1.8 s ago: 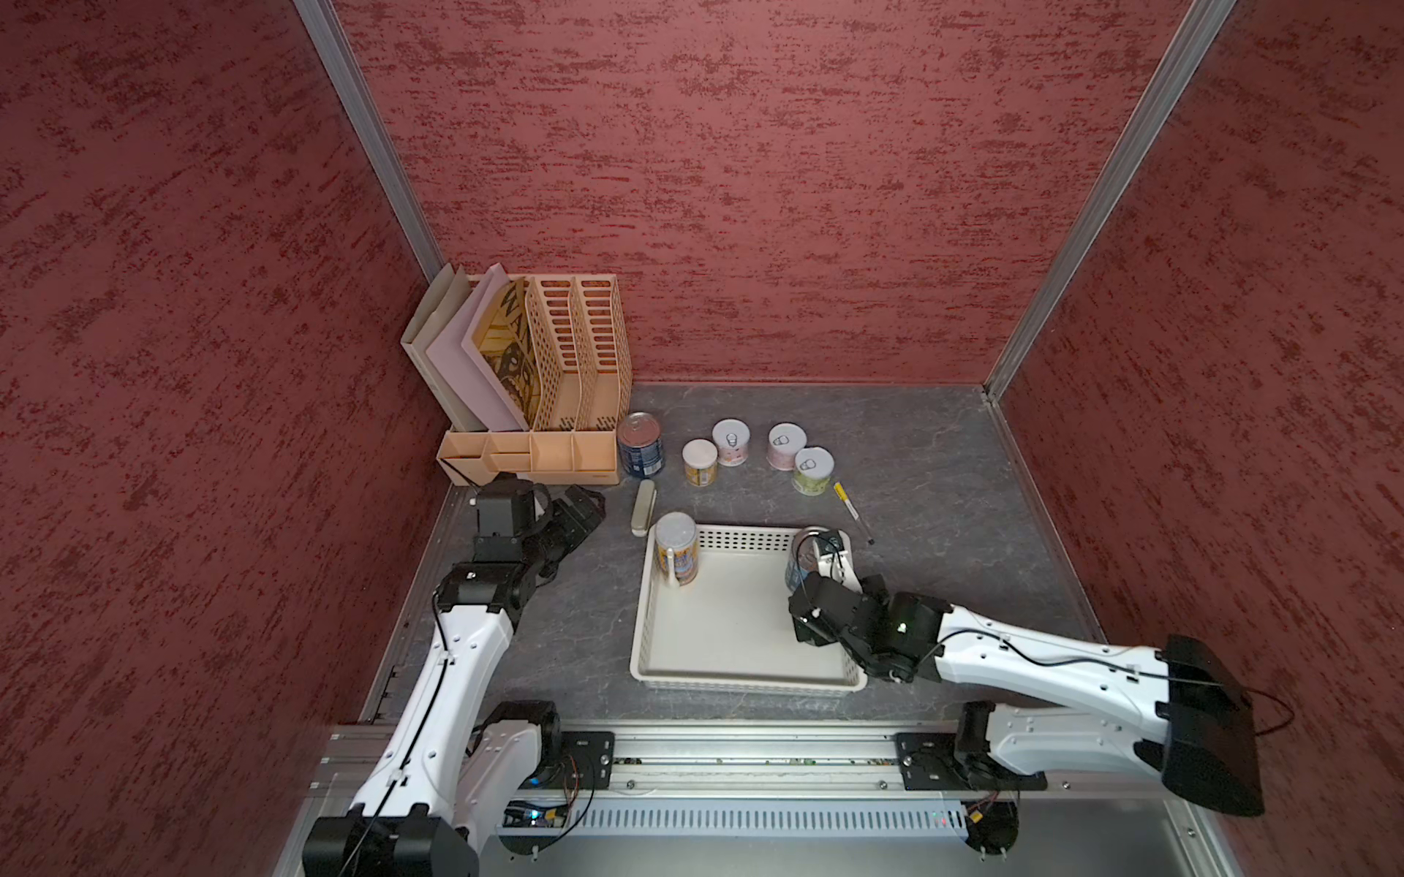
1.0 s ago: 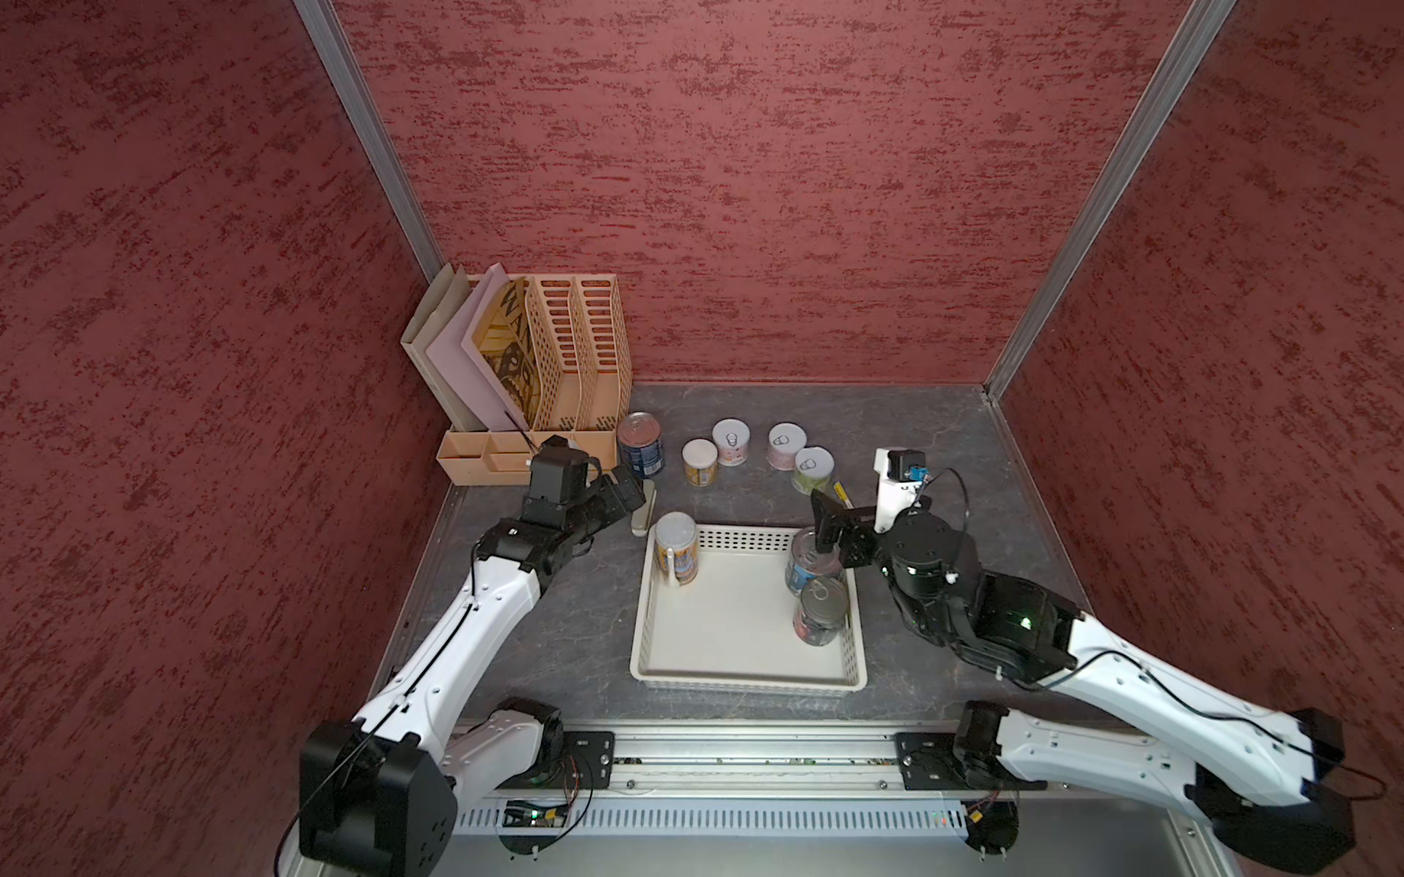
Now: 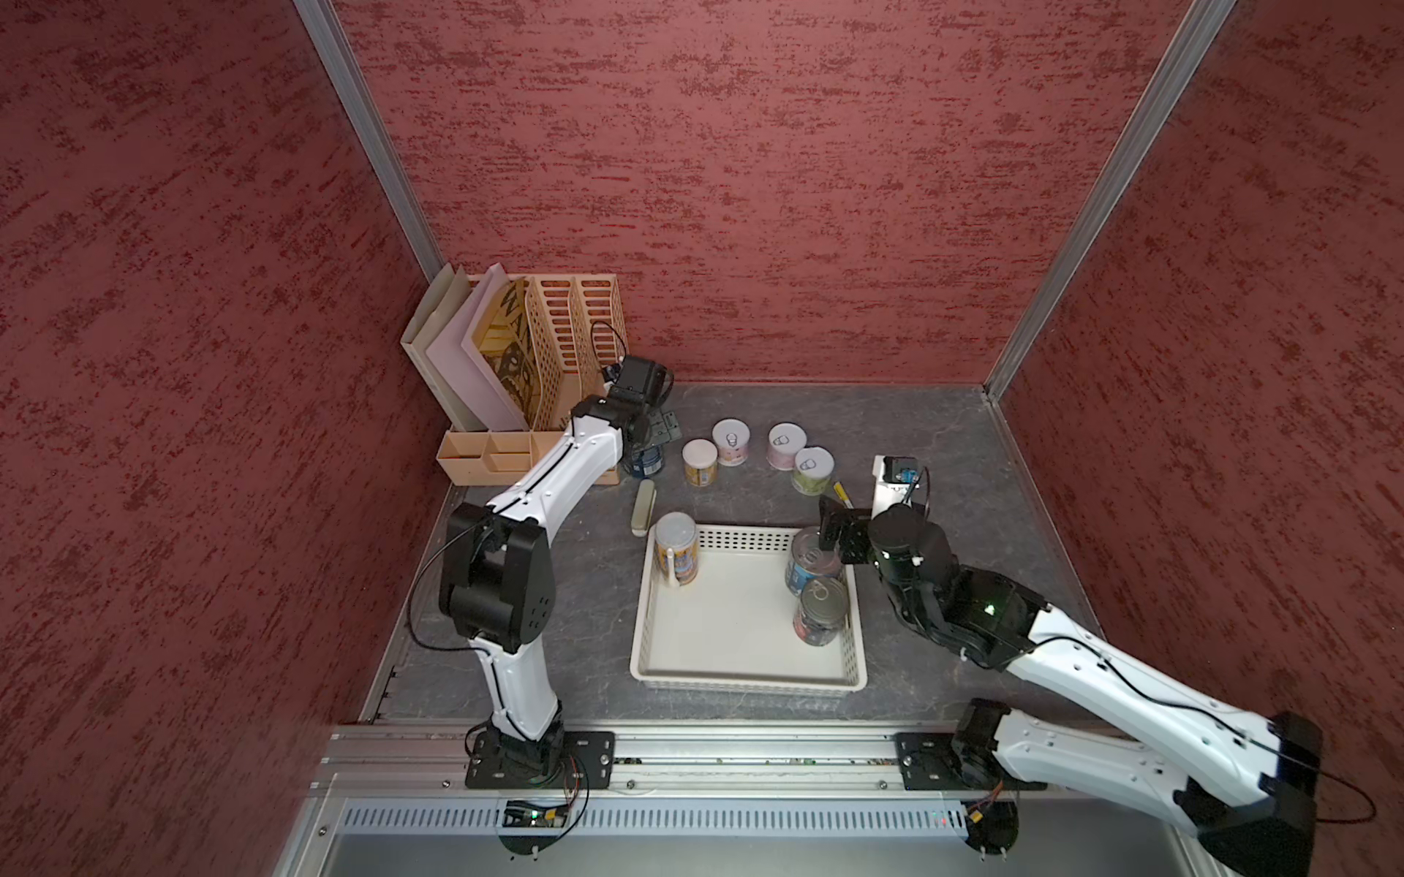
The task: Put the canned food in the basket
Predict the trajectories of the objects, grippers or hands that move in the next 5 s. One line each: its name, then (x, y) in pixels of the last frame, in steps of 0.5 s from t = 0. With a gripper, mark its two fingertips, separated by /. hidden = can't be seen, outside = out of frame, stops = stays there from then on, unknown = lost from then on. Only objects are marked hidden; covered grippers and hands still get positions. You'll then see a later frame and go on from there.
large dark blue can: (641, 445) (641, 445) (641, 445) (641, 445) (645, 445) (649, 445) (651, 445) (650, 438) (665, 439) (703, 474) (751, 569)
robot's left gripper: (615, 444)/(664, 426) (616, 447)/(663, 435) (615, 442)/(662, 431) (617, 437)/(661, 428) (622, 438)/(669, 429) (626, 437)/(669, 430) (627, 437)/(670, 430) (625, 431)/(670, 423) (632, 421)/(682, 413) (668, 461)/(726, 460) (719, 541)/(780, 559)
robot's right gripper: (821, 500)/(879, 498) (814, 503)/(871, 500) (807, 506)/(864, 502) (799, 507)/(855, 503) (797, 507)/(853, 502) (797, 507)/(853, 502) (796, 508)/(852, 503) (792, 509)/(848, 503) (792, 508)/(847, 503) (792, 508)/(847, 503) (819, 495)/(875, 500)

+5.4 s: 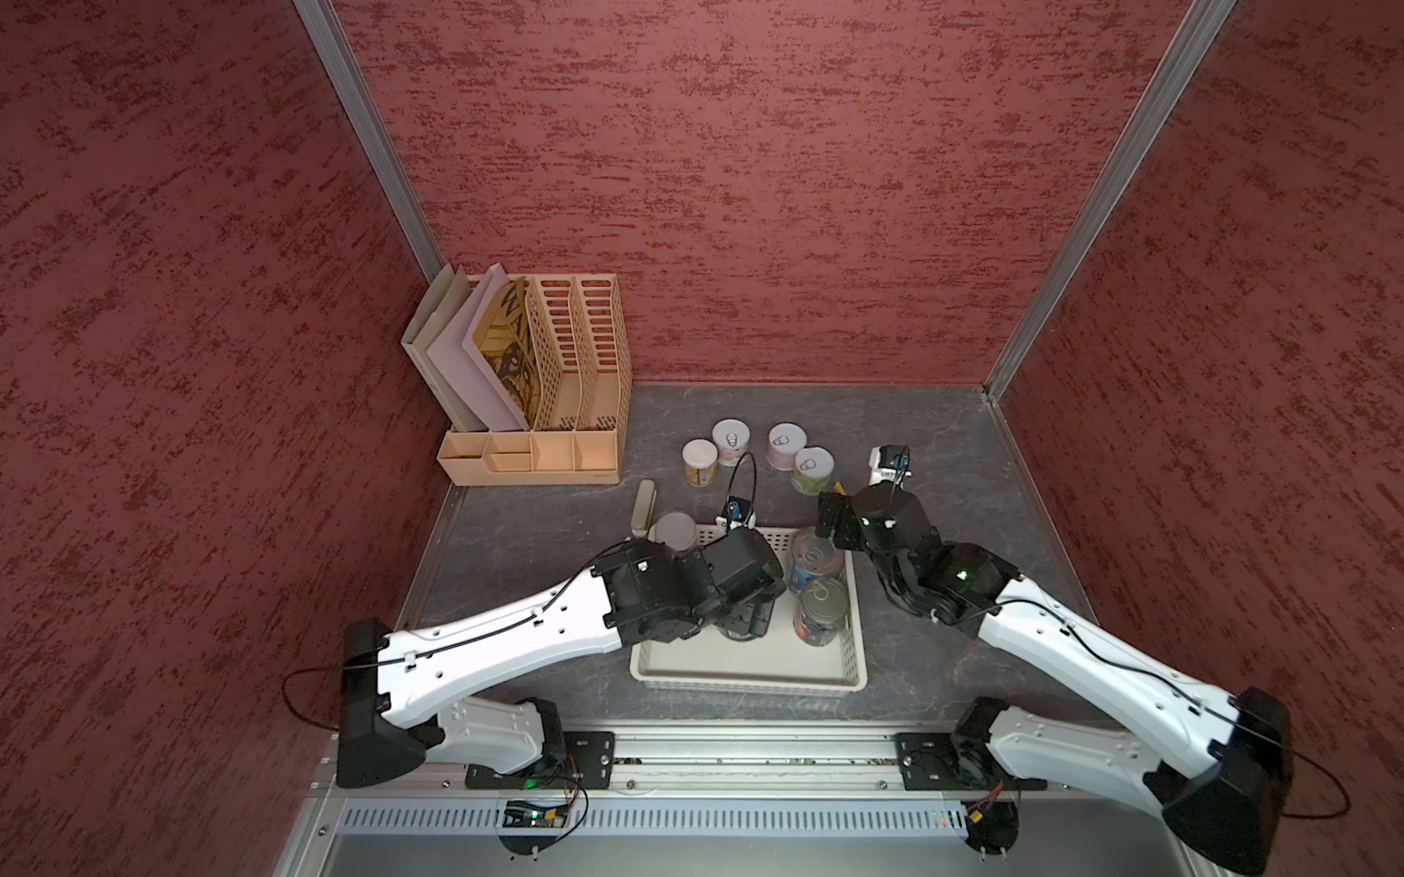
large dark blue can: (744, 605) (720, 604) (696, 603) (686, 599) stops
robot's left gripper: (710, 576)/(768, 596) (687, 592)/(741, 609) (664, 586)/(717, 597) (655, 582)/(708, 592) (653, 580)/(706, 586) (646, 575)/(705, 580) (645, 511)/(708, 509) (544, 508)/(600, 479) (555, 506)/(608, 478) stops
robot's right gripper: (821, 496)/(875, 501) (815, 500)/(869, 505) (812, 503)/(865, 507) (808, 506)/(862, 509) (807, 507)/(860, 510) (806, 508)/(859, 511) (805, 508)/(858, 510) (807, 502)/(858, 506) (787, 469)/(834, 474) (794, 474)/(839, 475) (800, 466)/(841, 466)

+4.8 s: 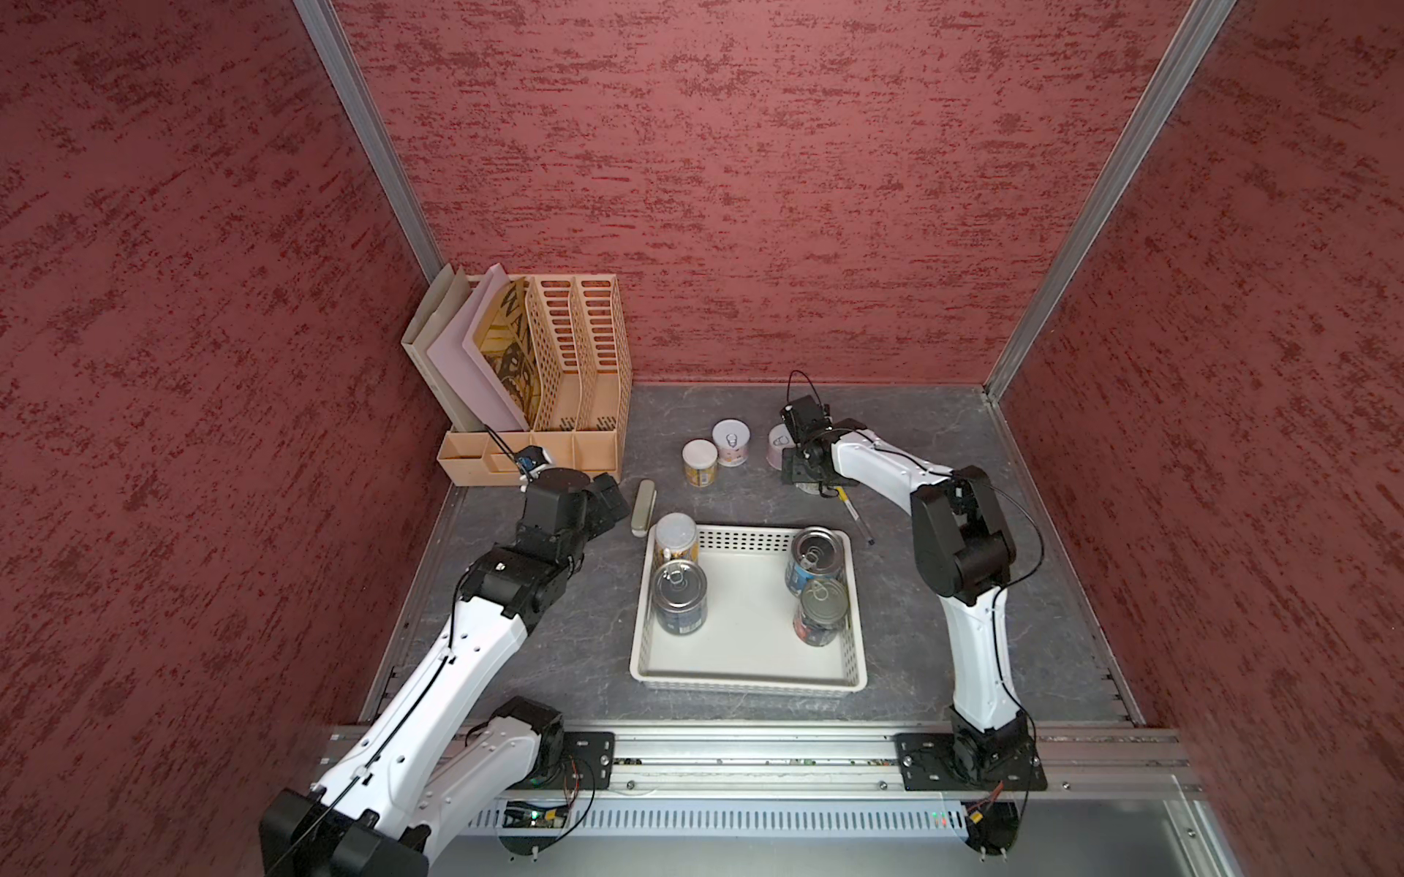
short green can: (814, 469) (814, 469) (831, 465) (834, 465) (844, 461) (856, 456) (869, 452) (798, 478) (744, 561) (749, 615) (772, 640)
robot's right gripper: (798, 469)/(843, 470) (803, 465)/(839, 464) (823, 459)/(859, 460) (826, 459)/(861, 461) (834, 455)/(869, 458) (842, 462)/(879, 466) (854, 440)/(895, 446) (783, 481)/(828, 473) (725, 574)/(768, 550) (727, 628)/(770, 603) (749, 660)/(792, 640)

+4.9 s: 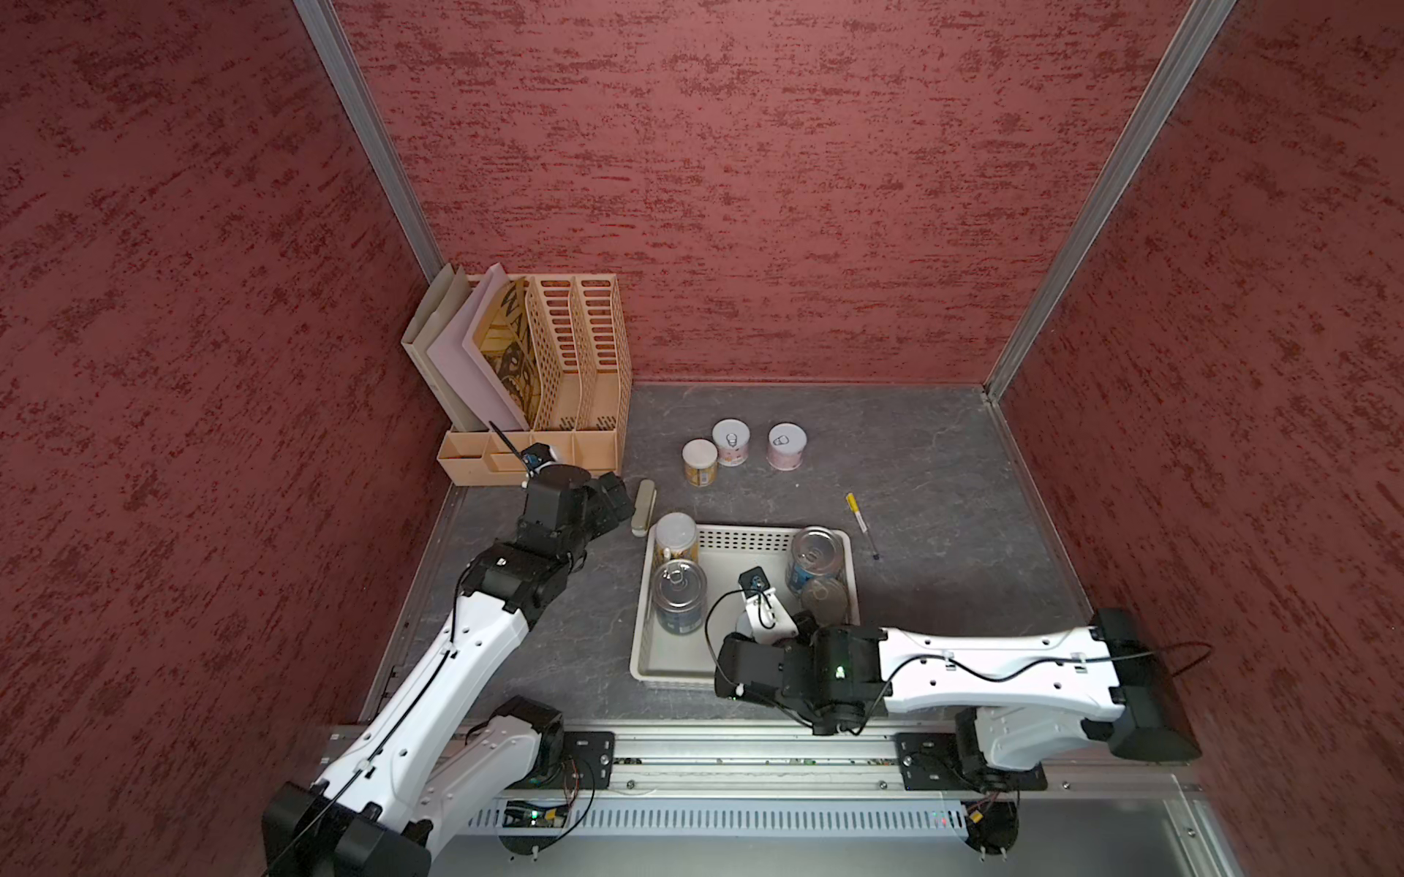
short green can: (763, 636) (796, 651) hidden hidden hidden hidden hidden hidden hidden hidden (825, 660)
robot's right gripper: (738, 652)/(780, 630) (772, 668)/(815, 654) (794, 668)/(839, 659) (799, 667)/(843, 660) (789, 665)/(833, 661) (790, 662)/(841, 655) (800, 658)/(844, 647) (804, 656)/(845, 646) (800, 659)/(847, 643) (785, 638)/(837, 618) (784, 540)/(846, 526)

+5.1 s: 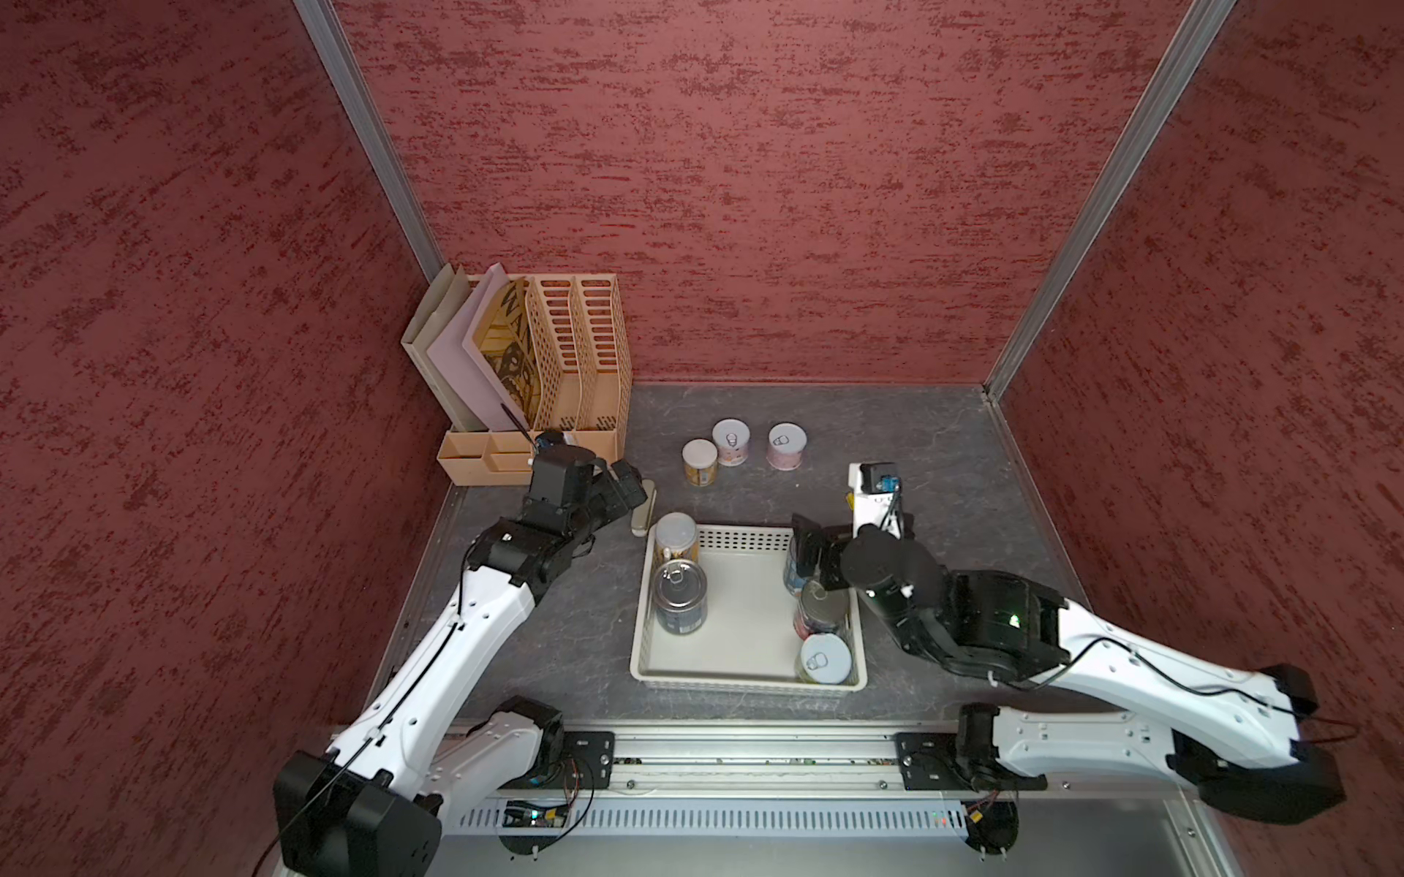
small yellow can: (700, 463) (700, 463) (700, 463) (700, 463) (700, 463) (700, 463) (699, 463) (694, 463) (707, 467) (723, 472) (748, 511)
robot's left gripper: (589, 501)/(638, 473) (632, 453)/(682, 432) (662, 416)/(712, 402) (664, 446)/(710, 438) (677, 447)/(724, 446) (676, 459)/(720, 461) (678, 457)/(714, 459) (680, 455)/(713, 457) (683, 446)/(718, 447) (697, 455)/(734, 456) (736, 524)/(776, 531)
robot's right gripper: (793, 519)/(856, 510) (807, 497)/(865, 495) (795, 502)/(852, 498) (785, 505)/(840, 499) (778, 510)/(833, 503) (776, 509)/(832, 502) (774, 512)/(829, 504) (771, 512)/(826, 504) (770, 512)/(825, 504) (807, 493)/(863, 494) (835, 486)/(889, 495)

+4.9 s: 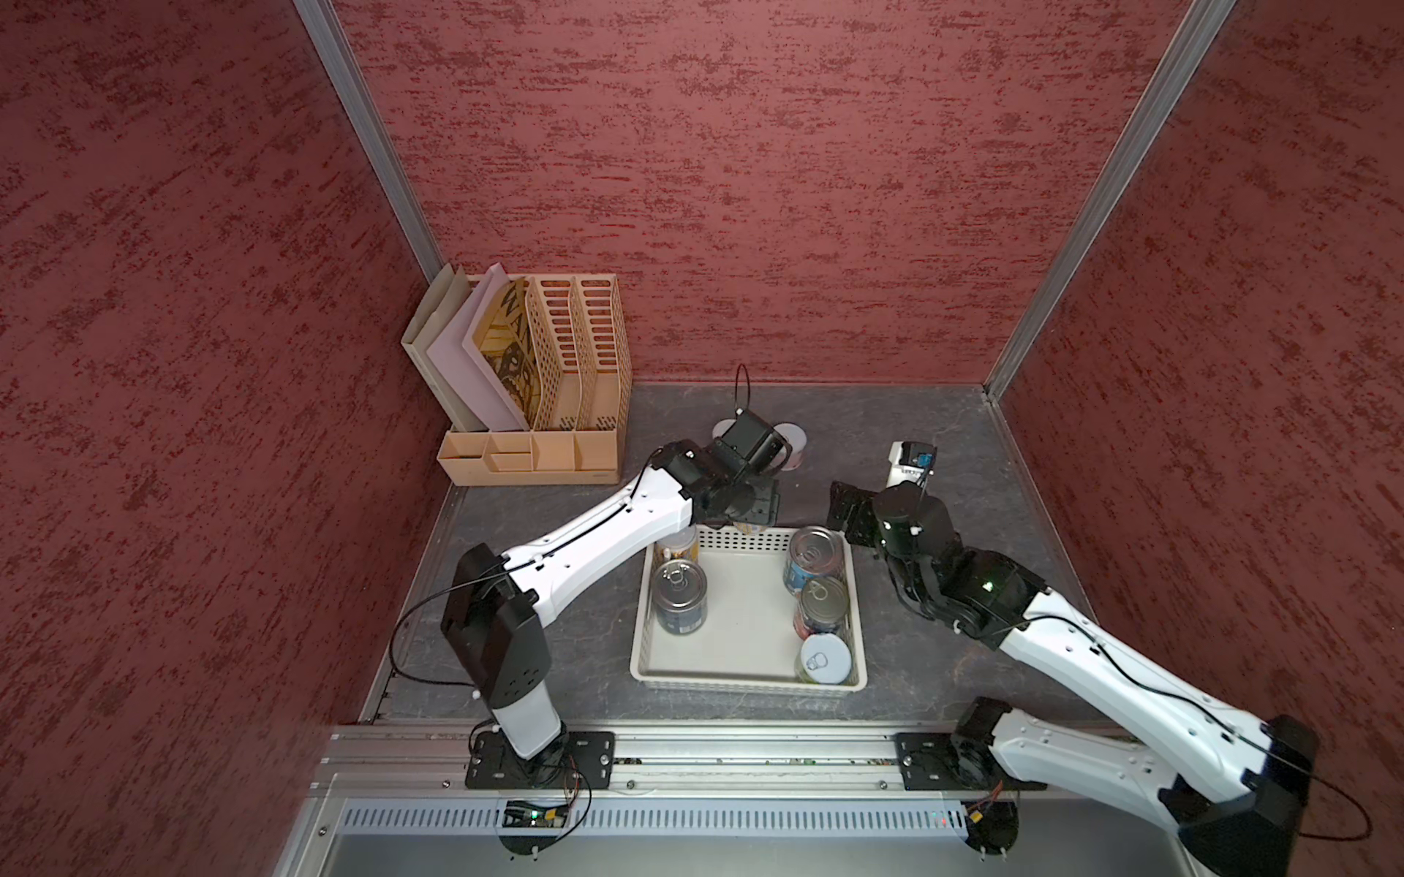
small yellow can: (748, 511) hidden hidden hidden (693, 651) (682, 650) stops
robot's left gripper: (730, 500)/(770, 505) (744, 564)/(786, 575) (727, 599)/(769, 610) (718, 612)/(759, 620) (679, 642)/(720, 648) (651, 648)/(693, 652) (649, 646)/(698, 649) (644, 615)/(705, 619) (646, 525)/(704, 514) (579, 496)/(623, 465) (584, 497)/(625, 466)
robot's right gripper: (833, 485)/(888, 494) (833, 488)/(887, 497) (824, 493)/(878, 501) (816, 499)/(870, 505) (811, 504)/(863, 509) (806, 508)/(858, 512) (803, 509)/(855, 513) (802, 509)/(855, 512) (798, 504)/(851, 508) (786, 457)/(837, 464) (788, 429)/(836, 434)

